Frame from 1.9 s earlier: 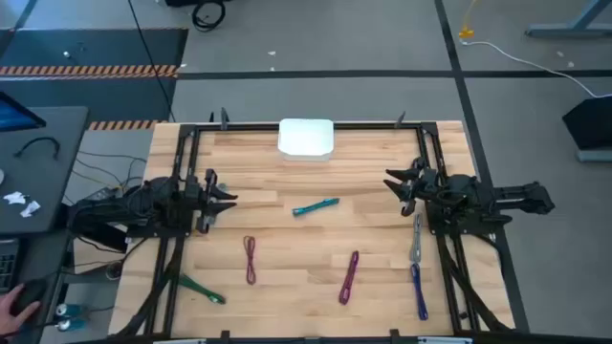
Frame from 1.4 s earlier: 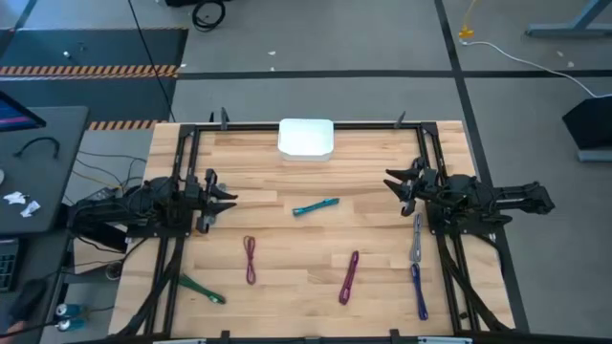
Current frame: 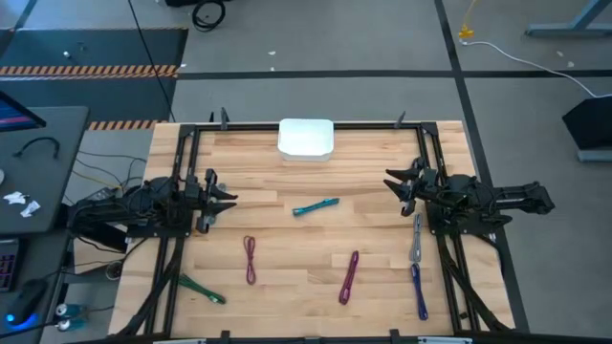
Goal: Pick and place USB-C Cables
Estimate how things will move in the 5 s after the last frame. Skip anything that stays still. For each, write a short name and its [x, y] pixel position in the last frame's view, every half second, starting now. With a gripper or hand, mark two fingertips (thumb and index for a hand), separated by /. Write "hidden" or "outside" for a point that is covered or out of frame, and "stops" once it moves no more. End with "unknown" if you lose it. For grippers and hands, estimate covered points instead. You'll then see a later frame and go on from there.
robot's right gripper: [383, 179]/[386, 171] [383, 179]/[386, 171] [385, 174]/[388, 166] [409, 147]/[409, 142] [374, 138]/[374, 134] [342, 123]/[342, 125] [340, 114]/[339, 116] [349, 114]/[347, 111] [340, 117]/[341, 118] [344, 109]/[345, 111] [345, 105]/[346, 107]

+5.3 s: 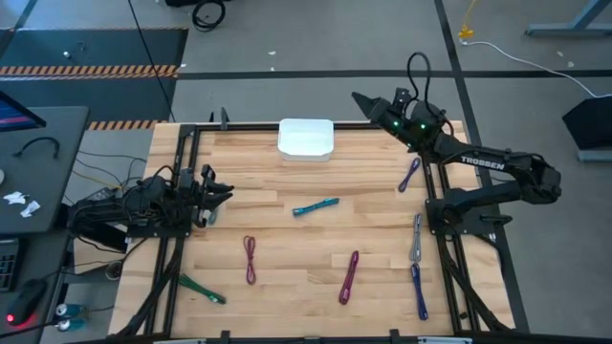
teal coiled cable: [316, 205] [316, 205] [316, 205] [316, 205] [316, 205] [316, 205] [311, 179] [305, 145] [301, 123] [303, 140] [303, 149]
robot's right gripper: [352, 94]/[353, 96] [344, 101]/[346, 102] [311, 171]/[311, 171] [297, 195]/[296, 191] [307, 210]/[306, 202] [316, 211]/[313, 201] [315, 200]/[314, 199] [295, 119]/[296, 118] [298, 129]/[299, 129] [301, 142]/[301, 140] [301, 143]/[302, 138]

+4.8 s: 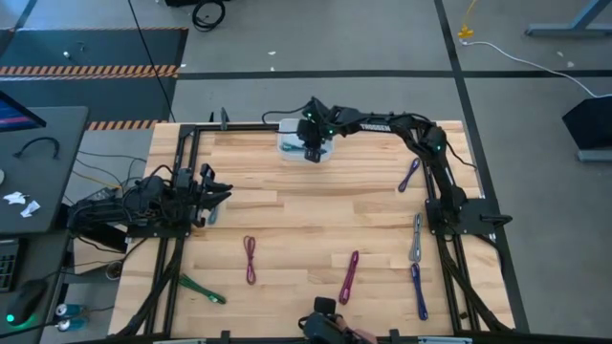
dark purple coiled cable: [409, 175] [409, 175] [409, 175] [409, 175] [409, 175] [409, 175] [408, 175] [404, 169] [360, 146] [316, 124] [297, 128]
robot's right gripper: [302, 146]/[303, 142] [291, 118]/[292, 112] [323, 106]/[324, 103] [388, 165]/[388, 165] [406, 189]/[412, 190] [402, 176]/[412, 181] [404, 179]/[409, 181] [401, 172]/[401, 172] [347, 125]/[347, 125] [308, 112]/[308, 112] [299, 134]/[299, 134]

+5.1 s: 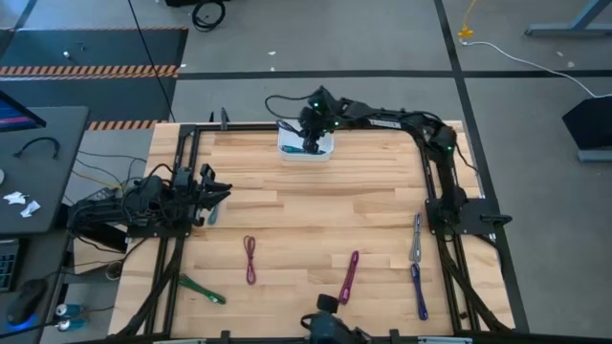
dark purple coiled cable: [296, 132] [301, 140] [302, 144] stops
gray coiled cable: [416, 238] [416, 238] [416, 238] [416, 238] [416, 238] [416, 238] [416, 238] [416, 238] [397, 225] [362, 197] [341, 173]
robot's right gripper: [300, 136]/[300, 136] [305, 144]/[306, 142] [304, 137]/[305, 133] [298, 120]/[301, 115] [321, 179]/[322, 176] [375, 238]/[379, 235] [413, 256]/[428, 251] [411, 246]/[423, 246] [413, 243]/[414, 243] [345, 182]/[345, 182] [303, 128]/[303, 128]

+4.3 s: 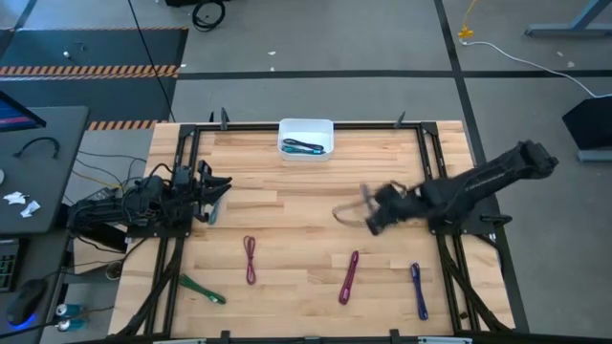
gray coiled cable: [371, 206] [349, 183] [328, 159] [306, 136] stops
navy blue coiled cable: [419, 291] [419, 291] [419, 291] [419, 291] [419, 291] [419, 291] [419, 291] [419, 291] [388, 260] [358, 220] [328, 169]
robot's left gripper: [231, 180]/[231, 184] [231, 180]/[230, 184] [231, 180]/[230, 184] [231, 180]/[230, 184] [231, 180]/[230, 184] [231, 180]/[230, 184] [231, 179]/[231, 183] [233, 180]/[233, 183] [229, 170]/[230, 172] stops
robot's right gripper: [373, 217]/[373, 217] [317, 137]/[317, 137] [305, 132]/[305, 132] [314, 136]/[315, 132] [299, 131]/[302, 124] [343, 211]/[346, 209] [406, 282]/[421, 279] [412, 291]/[422, 289] [415, 287]/[415, 286] [339, 189]/[339, 188] [296, 122]/[296, 122]

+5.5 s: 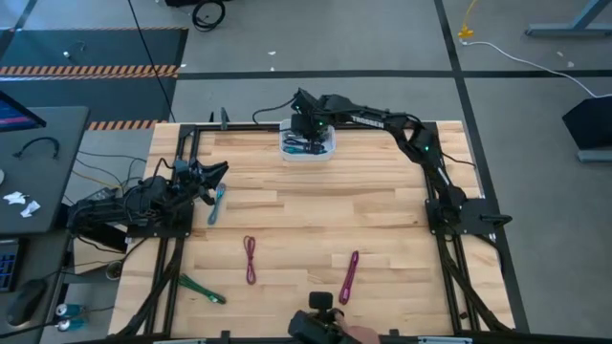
magenta coiled cable: [349, 277] [349, 277] [349, 277] [349, 277] [348, 275] [337, 251] [312, 166] [305, 137] [309, 145] stops
hand on the right: [342, 333]/[338, 314] [342, 337]/[343, 324] outside outside outside outside outside [356, 338]/[344, 324] [355, 334]/[344, 316] outside outside
robot's right gripper: [306, 136]/[306, 135] [304, 129]/[305, 121] [311, 160]/[312, 154] [354, 267]/[349, 259] [360, 281]/[349, 270] [351, 267]/[351, 267] [312, 170]/[312, 169] [303, 139]/[303, 138] [311, 150]/[312, 147] [300, 130]/[302, 124] [308, 153]/[309, 151]

